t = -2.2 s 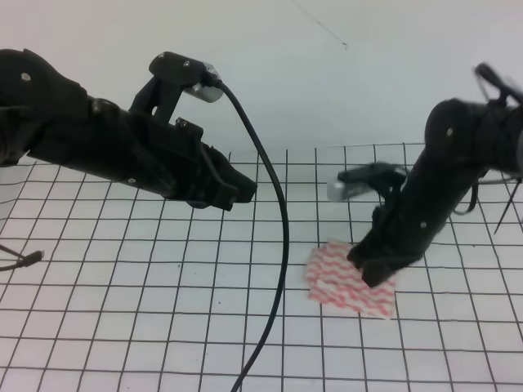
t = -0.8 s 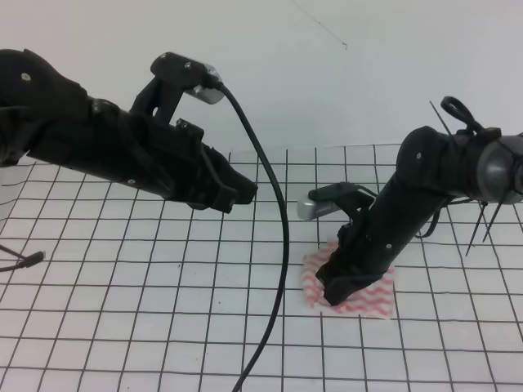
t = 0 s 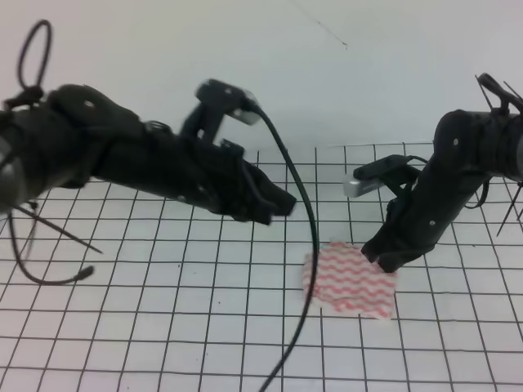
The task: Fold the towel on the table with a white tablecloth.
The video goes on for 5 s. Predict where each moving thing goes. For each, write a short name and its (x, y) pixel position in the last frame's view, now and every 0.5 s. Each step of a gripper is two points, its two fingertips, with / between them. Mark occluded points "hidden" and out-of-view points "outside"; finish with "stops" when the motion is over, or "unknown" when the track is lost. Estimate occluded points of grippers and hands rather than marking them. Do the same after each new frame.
pink and white zigzag towel: (351, 281) (351, 281) (351, 281) (351, 281) (351, 281) (351, 281) (351, 281) (351, 282) (349, 278) (351, 272) (359, 273)
robot's left gripper: (301, 206)/(301, 206) (356, 245)/(356, 245) (362, 287)/(362, 287) (358, 289)/(358, 289) (321, 258)/(321, 258) (302, 242)/(302, 242) (293, 226)/(293, 226) (267, 173)/(267, 173) (263, 167)/(264, 167) stops
robot's right gripper: (383, 256)/(383, 255) (385, 215)/(386, 215) (389, 225)/(390, 225) (383, 233)/(383, 233) (371, 256)/(371, 256) (358, 252)/(359, 252) (344, 249)/(345, 248) (330, 257)/(342, 240) (326, 272)/(334, 257) (332, 244)/(333, 242) (334, 254)/(340, 246)

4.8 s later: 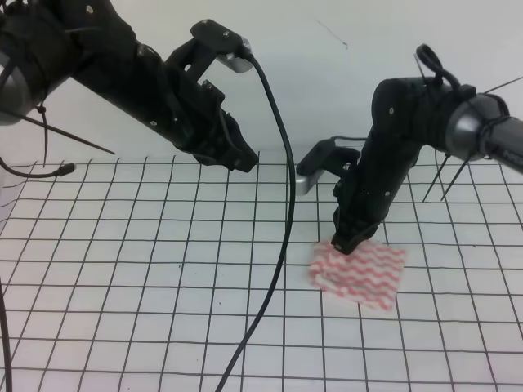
pink and white zigzag towel: (358, 274) (360, 273) (359, 276) (356, 282) (355, 281) (351, 285) stops
robot's left gripper: (265, 167)/(265, 167) (265, 168)/(265, 169) (262, 158)/(262, 158) (259, 151)/(259, 151) (257, 151)/(257, 151) (257, 150)/(257, 151) (248, 121)/(248, 121) (184, 89)/(185, 89) (130, 157)/(130, 157) (137, 178)/(138, 178) (142, 187)/(143, 187)
robot's right gripper: (339, 248)/(340, 246) (320, 256)/(332, 238) (318, 272)/(326, 261) (318, 289)/(318, 288) (343, 264)/(343, 264) (344, 266)/(344, 265) (398, 156)/(398, 155) outside outside outside outside

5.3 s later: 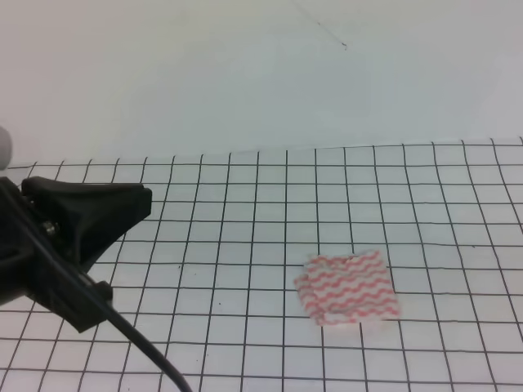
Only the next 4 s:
robot's left gripper: (124, 185)/(124, 185) outside outside outside outside outside outside stops

